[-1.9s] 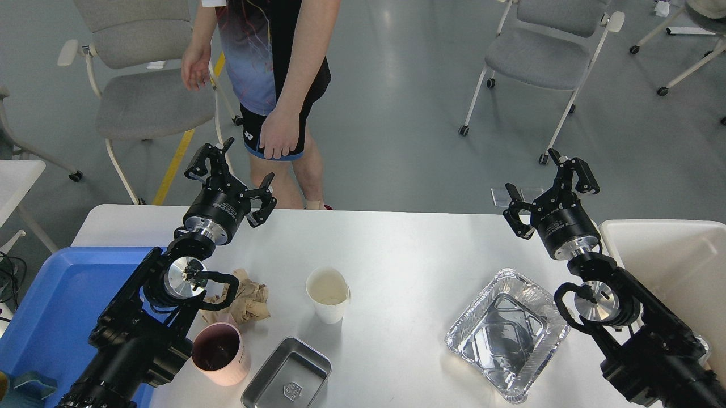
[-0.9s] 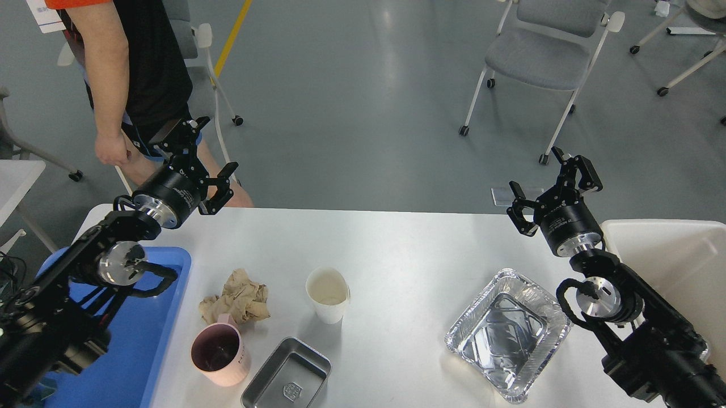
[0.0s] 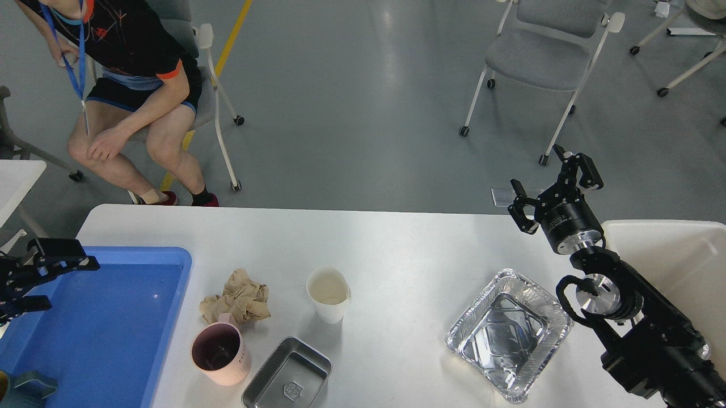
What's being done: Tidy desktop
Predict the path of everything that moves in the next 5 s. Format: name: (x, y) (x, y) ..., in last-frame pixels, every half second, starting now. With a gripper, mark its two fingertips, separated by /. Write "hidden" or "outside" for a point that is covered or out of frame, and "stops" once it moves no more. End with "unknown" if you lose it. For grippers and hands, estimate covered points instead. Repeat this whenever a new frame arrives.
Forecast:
pink mug: (221, 352) (221, 352) (221, 352) (221, 352) (180, 339) (114, 315) (50, 293) (58, 346) (80, 381) (91, 391) (89, 391)
robot's left gripper: (98, 263)/(53, 298) (178, 311)/(135, 335) (196, 334)/(159, 355) (207, 350)/(188, 360) (197, 350)/(197, 350) (177, 310)/(177, 310) (14, 295)/(14, 295) (19, 365)/(17, 365) (48, 396)/(43, 399) (72, 391)/outside (59, 338)/(8, 366)
robot's right gripper: (553, 142)/(514, 174) (553, 147)/(515, 178) (566, 146)/(528, 177) (571, 146)/(533, 178) (571, 146)/(533, 178) (573, 144)/(534, 176) (572, 147)/(533, 178) stops

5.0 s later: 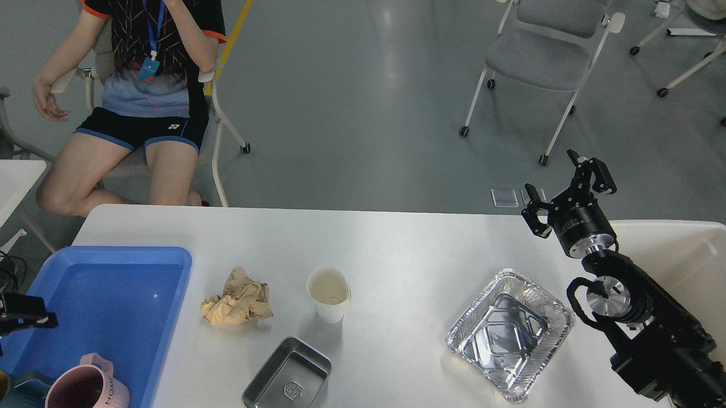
small steel pan: (287, 380) (287, 380) (287, 380) (287, 380) (287, 380) (287, 380) (285, 373) (281, 365) (241, 305) (182, 256) (104, 246)
robot's left gripper: (59, 338)/(8, 366) (17, 239)/outside (202, 201)/(168, 220) (287, 256)/(253, 270) (280, 331)/(243, 339) (293, 359)/(255, 366) (278, 365)/(263, 366) (264, 364)/(264, 364) (255, 325)/(255, 325) (159, 249)/(159, 249) (72, 256)/(70, 257)
robot's right gripper: (567, 147)/(529, 178) (568, 142)/(529, 173) (567, 142)/(529, 174) (571, 146)/(533, 177) (571, 147)/(533, 179) (573, 152)/(536, 183) (573, 154)/(536, 185) (573, 154)/(536, 185) (576, 155)/(539, 186) stops

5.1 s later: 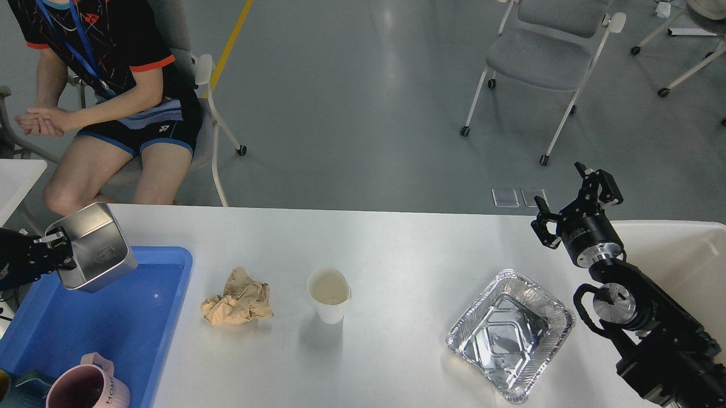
small steel pan: (93, 247) (128, 281) stops
robot's left gripper: (71, 263)/(69, 264) (93, 297)/(89, 301) (103, 269)/(75, 304) (152, 139)/(160, 184) (199, 122)/(235, 155) (205, 150)/(240, 182) (195, 163)/(230, 193) (195, 169)/(230, 199) (195, 185)/(229, 215) (190, 190)/(225, 220) (188, 193)/(222, 222)
robot's right gripper: (575, 161)/(538, 191) (574, 162)/(538, 193) (573, 163)/(537, 193) (568, 161)/(532, 192) (560, 165)/(526, 197) (528, 150)/(528, 192) (569, 213)/(592, 249) (601, 290)/(645, 301) (558, 292)/(599, 293) (523, 294)/(561, 289) (525, 297)/(536, 295)

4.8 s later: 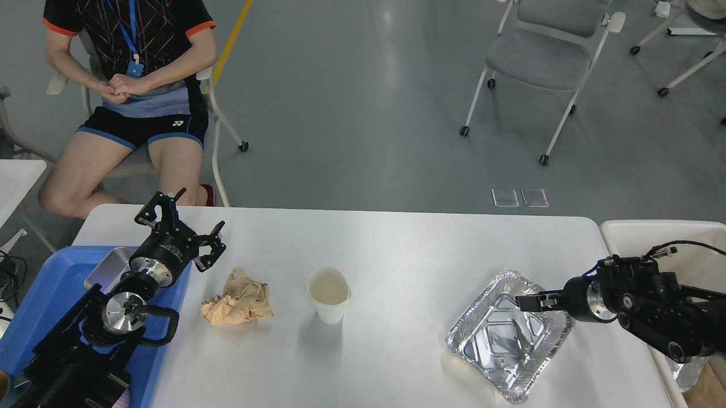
aluminium foil tray: (510, 334) (498, 318) (493, 269) (491, 205) (484, 200) (473, 207) (473, 210) (478, 212) (481, 213) stops
white paper cup: (329, 295) (329, 295) (329, 295) (329, 295) (329, 295) (329, 295) (329, 295) (329, 295) (329, 295) (329, 295) (316, 267)
robot's left gripper: (188, 191)/(222, 221) (193, 197)/(226, 227) (195, 196)/(228, 226) (194, 197)/(226, 227) (223, 195)/(245, 231) (251, 199)/(238, 239) (201, 219)/(165, 250) (251, 227)/(208, 242) (319, 269)/(278, 279) (333, 282)/(303, 290) (313, 287)/(313, 287)
robot's right gripper: (514, 300)/(544, 295) (529, 307)/(529, 307) (516, 275)/(516, 275) (520, 205)/(520, 205) (503, 203)/(503, 203) (502, 210)/(502, 210) (507, 213)/(507, 213) (509, 214)/(509, 214) (514, 214)/(514, 214) stops

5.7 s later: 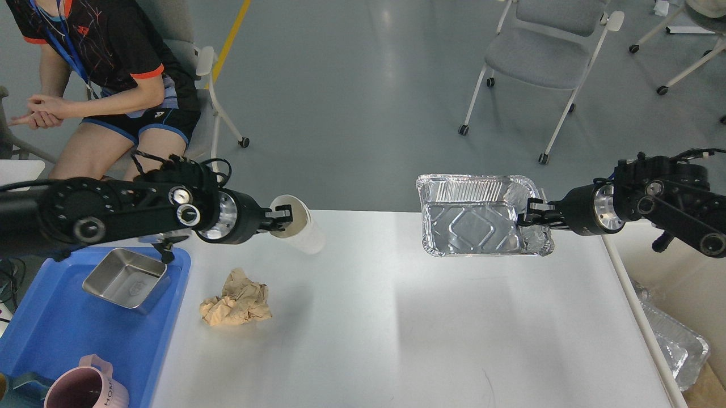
aluminium foil tray: (483, 215) (483, 215) (482, 215) (482, 218) (482, 220) (481, 220) (481, 223) (481, 229) stops
white paper cup: (296, 224) (282, 144) (323, 113) (414, 165) (449, 212) (448, 227) (450, 235) (449, 243) stops
crumpled brown paper: (237, 300) (237, 300) (237, 300) (237, 300) (237, 300) (237, 300) (237, 300) (237, 300) (239, 301) (253, 304) (265, 316)
robot's left gripper: (272, 213)/(272, 213) (190, 98)/(190, 98) (306, 115)/(306, 115) (444, 194)/(438, 197) (445, 182)/(411, 210) (411, 127)/(374, 155) (239, 152)/(200, 174) (140, 228)/(94, 251) (217, 258)/(177, 278) (265, 282)/(228, 299) (270, 308)/(248, 317)
robot's right gripper: (515, 218)/(515, 218) (516, 218)/(516, 218) (513, 219)/(513, 219) (513, 219)/(513, 219) (514, 222)/(514, 222) (513, 222)/(513, 222) (513, 225)/(513, 225) (512, 231)/(512, 231) (513, 233)/(513, 233) stops

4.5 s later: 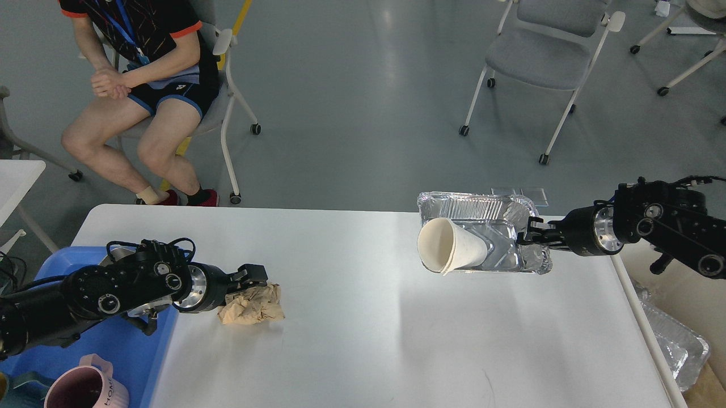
white paper cup: (451, 246) (450, 246) (447, 246) (447, 246) (447, 246) (451, 244) (460, 245) (469, 244) stops
crumpled brown paper: (252, 303) (264, 316) (267, 308) (223, 249) (150, 155) (216, 139) (381, 183) (448, 198) (454, 204) (458, 208) (458, 210)
robot's left gripper: (262, 281)/(225, 298) (271, 308)/(246, 318) (259, 302)/(259, 302) (250, 276)/(250, 276) (160, 165)/(160, 165) (192, 95)/(192, 95) (394, 159)/(393, 159) (440, 184)/(432, 188) (432, 168)/(404, 189) (435, 134)/(416, 170) (245, 111)/(279, 147)

